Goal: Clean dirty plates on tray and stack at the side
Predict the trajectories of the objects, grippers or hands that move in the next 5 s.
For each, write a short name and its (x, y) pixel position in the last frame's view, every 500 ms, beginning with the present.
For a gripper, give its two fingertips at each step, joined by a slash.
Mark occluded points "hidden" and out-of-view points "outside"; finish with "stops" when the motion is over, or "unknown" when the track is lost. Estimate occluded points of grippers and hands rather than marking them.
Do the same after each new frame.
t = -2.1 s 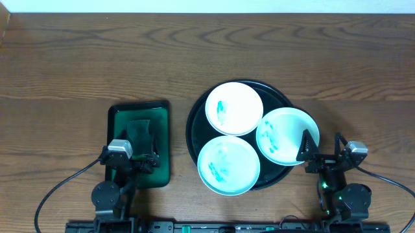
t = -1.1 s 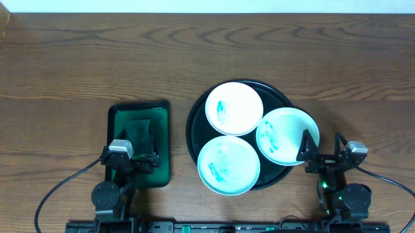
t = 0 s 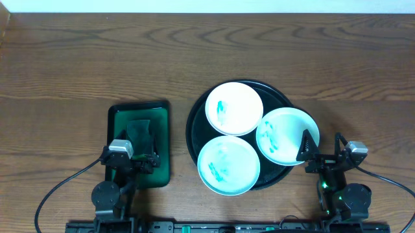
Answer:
robot's left gripper: (125, 132)/(153, 134) (129, 141)/(156, 142) (120, 139)/(150, 135) (119, 138)/(149, 132) (121, 138)/(151, 132) (121, 135)/(150, 129) (121, 134)/(150, 128) (121, 133)/(150, 127) stops
robot's right gripper: (306, 131)/(335, 134) (306, 131)/(335, 134) (306, 131)/(335, 134) (306, 131)/(335, 134) (306, 130)/(336, 134) (299, 138)/(332, 136) (289, 138)/(321, 138) (298, 143)/(333, 148) (298, 136)/(333, 141) stops

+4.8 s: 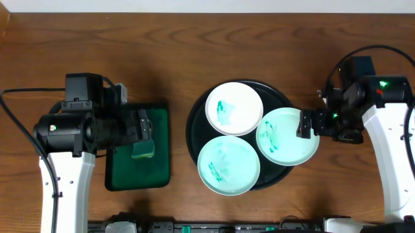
robot's left gripper: (121, 132)/(150, 126) (121, 125)/(150, 118) (124, 125)/(152, 118) (124, 121)/(152, 115) (123, 123)/(154, 116) (126, 123)/(151, 118) (131, 126)/(148, 123) (125, 136)/(142, 132) (135, 138)/(152, 134) (133, 137)/(149, 133) (133, 138)/(148, 134)
robot's right gripper: (298, 134)/(333, 139) (298, 134)/(333, 139) (298, 134)/(333, 139) (298, 134)/(333, 139) (298, 133)/(333, 138) (298, 132)/(333, 137) (297, 134)/(332, 138) (292, 140)/(324, 144) (287, 146)/(319, 149) (285, 147)/(317, 150) (283, 148)/(315, 150)

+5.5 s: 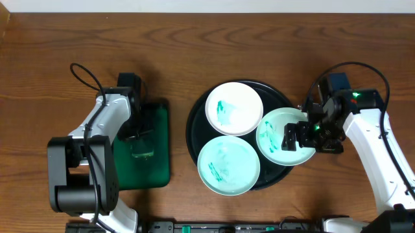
green sponge: (140, 138) (136, 129) (126, 109) (127, 102) (129, 100) (130, 99) (130, 99) (130, 99) (130, 99) (128, 101) (131, 108)
robot's left gripper: (140, 136)/(142, 136) (135, 128)/(137, 128) (124, 108)/(126, 108) (125, 103)/(128, 102) (129, 98)/(131, 98) (129, 98)/(131, 98) (129, 98)/(131, 98) (129, 98)/(131, 98) (129, 98)/(131, 98) (128, 99)/(130, 99) (126, 107)/(129, 106)
robot's right gripper: (283, 148)/(315, 150) (283, 147)/(315, 150) (283, 147)/(314, 149) (283, 146)/(314, 149) (283, 146)/(314, 148) (283, 146)/(314, 149) (283, 147)/(314, 149) (283, 147)/(314, 149) (282, 143)/(313, 145) (278, 138)/(308, 140) (279, 137)/(309, 138)

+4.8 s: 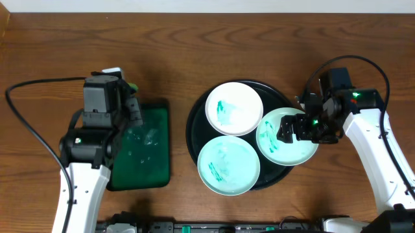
green sponge: (127, 102) (136, 118) (137, 126) (137, 135) (139, 134) (146, 127) (167, 118) (180, 114) (189, 111) (209, 103) (228, 103)
robot's left gripper: (124, 102)/(127, 101) (134, 112)/(136, 112) (130, 129)/(132, 128) (131, 128)/(133, 127) (135, 130)/(137, 129) (138, 127)/(140, 127) (165, 111)/(166, 110) (188, 109)/(190, 109) (188, 108)/(190, 108) (203, 97)/(205, 97) (228, 102)/(230, 102)
robot's right gripper: (278, 137)/(308, 138) (279, 137)/(310, 138) (279, 136)/(309, 137) (271, 118)/(297, 117) (257, 111)/(283, 107) (250, 100)/(275, 94) (241, 103)/(263, 99) (242, 100)/(264, 97) (254, 104)/(258, 104) (256, 105)/(256, 105) (257, 107)/(257, 107)

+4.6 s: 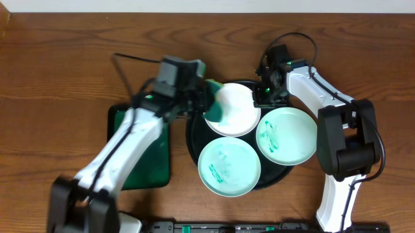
green sponge: (213, 101) (232, 104) (235, 109) (213, 115) (218, 112) (235, 115) (234, 110) (220, 105) (210, 110) (210, 116) (223, 116)
robot's left gripper: (212, 98)/(214, 98) (231, 100)/(233, 99) (230, 108)/(232, 107) (208, 116)/(209, 115) (216, 110)/(218, 109) (242, 115)/(244, 114) (239, 107)/(241, 107) (209, 105)/(211, 104) (205, 110)/(207, 110) (201, 117)/(203, 117) (218, 112)/(220, 112)
robot's right gripper: (256, 105)/(256, 105) (257, 108)/(257, 108) (257, 109)/(257, 109) (256, 111)/(256, 111) (255, 112)/(255, 112) (256, 112)/(256, 112) (256, 113)/(256, 113) (256, 113)/(256, 113) (255, 113)/(255, 113) (254, 114)/(254, 114) (258, 115)/(258, 115)

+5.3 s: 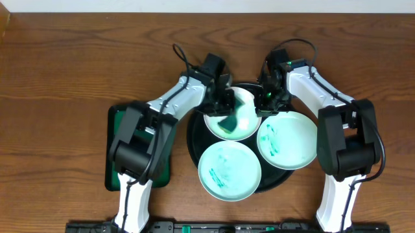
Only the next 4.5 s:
green sponge: (230, 115) (228, 112) (226, 110) (222, 110) (210, 116) (186, 120) (158, 126) (149, 127) (148, 123) (142, 135)
white plate: (232, 114) (232, 114) (232, 114) (232, 114) (233, 114) (232, 114) (230, 112) (233, 103) (239, 109) (244, 101)
mint green plate: (230, 171) (230, 171) (230, 171) (230, 171) (230, 171) (234, 172) (239, 173) stops
mint green plate: (289, 140) (289, 140) (289, 140) (289, 140) (289, 140) (289, 137) (290, 132) stops
robot's left gripper: (234, 113)/(235, 113) (248, 112)/(250, 112) (234, 106)/(236, 105) (218, 108)/(220, 108) (207, 109)/(209, 109) (176, 116)/(178, 116) (153, 119)/(155, 119) (142, 122)/(144, 122) (143, 116)/(145, 115) (133, 127)/(135, 126)
robot's right gripper: (259, 115)/(259, 115) (259, 115)/(259, 115) (259, 116)/(259, 116) (259, 116)/(259, 116) (259, 115)/(259, 115) (256, 111)/(256, 111) (255, 110)/(255, 110) (261, 95)/(261, 95) (270, 100)/(270, 100) (273, 92)/(273, 92)

